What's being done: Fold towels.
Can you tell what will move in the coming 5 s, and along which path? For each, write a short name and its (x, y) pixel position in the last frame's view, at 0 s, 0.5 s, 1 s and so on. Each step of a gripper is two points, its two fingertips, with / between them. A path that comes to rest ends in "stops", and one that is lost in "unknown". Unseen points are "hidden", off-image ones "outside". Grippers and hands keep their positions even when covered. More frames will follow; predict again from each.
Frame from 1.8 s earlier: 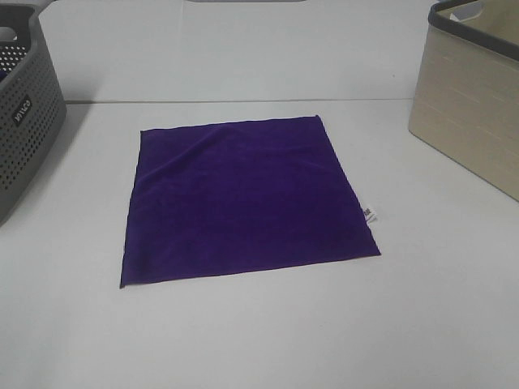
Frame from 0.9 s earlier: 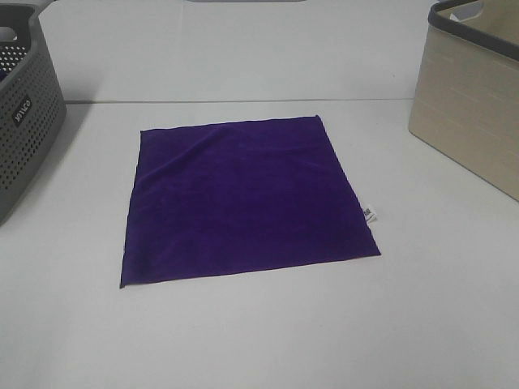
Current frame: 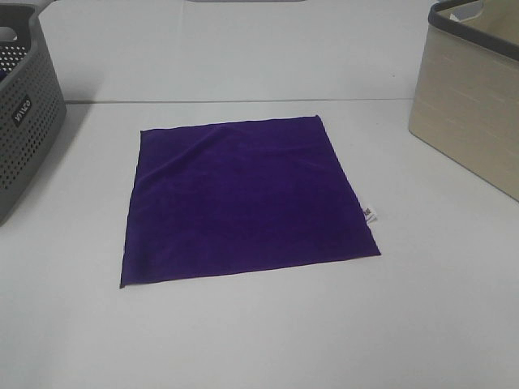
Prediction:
left gripper: outside outside outside outside outside outside (105, 229)/(42, 241) (143, 244)/(92, 263) (142, 242)/(98, 267) (144, 242)/(101, 267) (158, 243)/(113, 265)
right gripper: outside outside outside outside outside (454, 118)/(461, 132) (410, 138)/(438, 169) (392, 189)/(428, 216) (382, 208)/(419, 233) (360, 211)/(396, 232) (351, 209)/(388, 230)

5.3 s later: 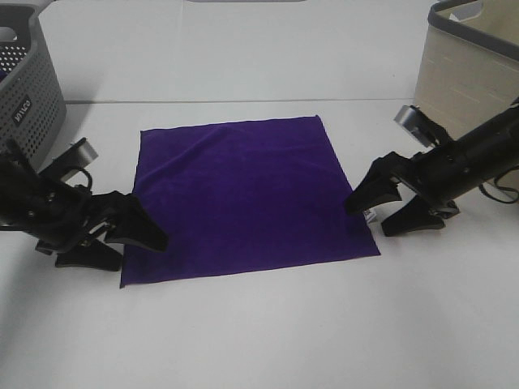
purple towel: (245, 200) (247, 200) (247, 206) (245, 171) (244, 133) (246, 148) (244, 152) (244, 152) (245, 152) (246, 152) (255, 151)
left gripper: (165, 244)/(120, 264) (177, 255)/(161, 264) (173, 267)/(166, 272) (173, 183)/(167, 188) (176, 109)/(169, 113) (183, 140)/(176, 144) (177, 143)/(170, 147) (183, 133)/(140, 131) (185, 137)/(141, 142) (187, 143)/(145, 155) (191, 149)/(165, 159)
right gripper: (346, 207)/(384, 229) (324, 228)/(338, 237) (321, 252)/(327, 257) (320, 166)/(326, 172) (309, 91)/(315, 96) (304, 119)/(311, 124) (302, 143)/(321, 145) (305, 124)/(347, 121) (309, 121)/(353, 119) (313, 119)/(359, 117) (316, 121)/(362, 120)

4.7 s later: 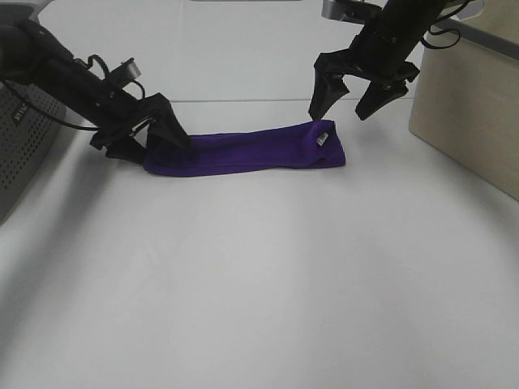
purple towel: (247, 152) (262, 150) (265, 146) (267, 142) (277, 143) (288, 145) (296, 146) stops
left gripper: (188, 145)/(147, 160) (194, 152)/(181, 158) (225, 137)/(218, 142) (252, 117)/(242, 121) (236, 98)/(209, 96) (220, 79)/(176, 71) (208, 66)/(152, 53) outside outside outside outside
right gripper: (315, 118)/(361, 117) (317, 123)/(363, 122) (323, 90)/(372, 90) (331, 53)/(383, 53) (343, 37)/(398, 36) (355, 21)/(413, 19) (364, 9)/(424, 6) outside outside outside outside

